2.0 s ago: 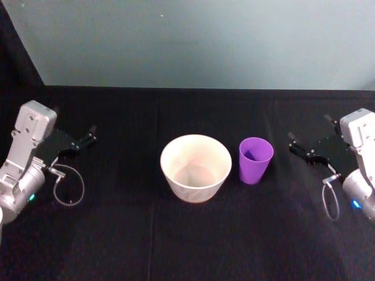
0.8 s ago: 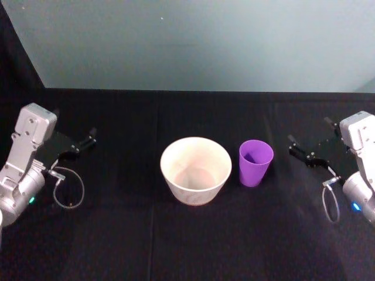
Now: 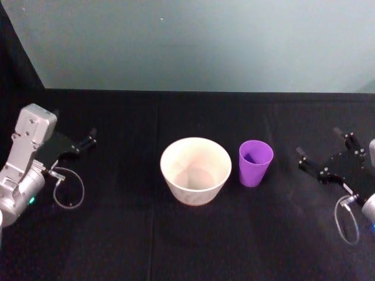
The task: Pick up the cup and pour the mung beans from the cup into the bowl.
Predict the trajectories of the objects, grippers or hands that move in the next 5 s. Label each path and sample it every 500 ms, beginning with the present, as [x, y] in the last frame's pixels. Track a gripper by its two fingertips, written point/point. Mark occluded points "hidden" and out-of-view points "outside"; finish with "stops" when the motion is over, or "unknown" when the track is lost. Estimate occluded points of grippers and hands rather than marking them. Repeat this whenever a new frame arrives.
purple plastic cup: [255, 161] [255, 161] [255, 161] [255, 161] [255, 161] [255, 160] [254, 162] [258, 156] [277, 135] [290, 107] [299, 99]
robot's right gripper: [299, 150]/[334, 130] [282, 173]/[313, 152] [265, 179]/[290, 157] [252, 174]/[277, 153] [242, 167]/[266, 146] [239, 166]/[264, 145] [242, 163]/[261, 147] [249, 156]/[267, 141] [266, 134]/[286, 120] [281, 102]/[302, 88] [288, 97]/[310, 83]

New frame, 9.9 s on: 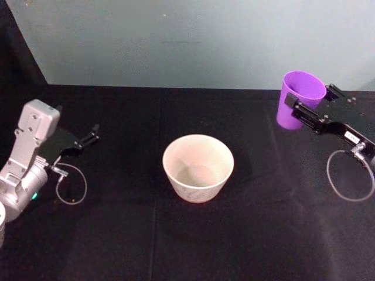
purple plastic cup: [299, 99] [299, 99] [289, 100] [264, 97] [253, 109] [243, 111] [236, 114] [235, 116] [235, 117] [234, 121] [231, 125]
green mung beans: hidden hidden hidden hidden hidden hidden [240, 117] [236, 120] [233, 123] [228, 129] [220, 140]
robot's right gripper: [287, 98]/[308, 84] [287, 98]/[308, 84] [278, 98]/[299, 84] [253, 96]/[273, 81] [241, 111]/[262, 93] [232, 122]/[249, 97] [225, 129]/[236, 102] [225, 131]/[230, 104] [224, 131]/[228, 105] [223, 137]/[224, 112] [220, 143]/[218, 120]

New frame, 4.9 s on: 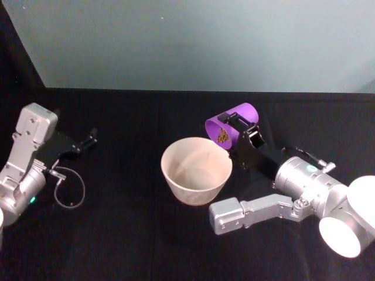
purple plastic cup: [231, 125] [231, 125] [230, 125] [229, 121] [237, 113] [265, 101] [276, 114] [271, 130] [264, 145] [258, 157] [259, 159]
green mung beans: [223, 136] [209, 158] [200, 171] [197, 175] stops
robot's right gripper: [221, 142]/[219, 119] [219, 143]/[215, 122] [221, 142]/[214, 124] [221, 140]/[209, 127] [224, 134]/[217, 116] [251, 116]/[265, 89] [267, 114]/[289, 98] [262, 141]/[279, 126] [251, 155]/[268, 138] [248, 159]/[264, 143] [247, 160]/[263, 144]

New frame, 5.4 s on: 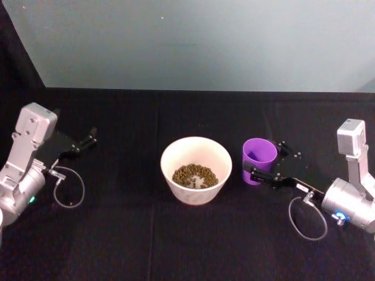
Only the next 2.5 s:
robot's right gripper: [245, 163]/[267, 142] [245, 163]/[267, 142] [274, 113]/[306, 91] [308, 102]/[348, 90] [316, 105]/[357, 96] [316, 104]/[357, 95]

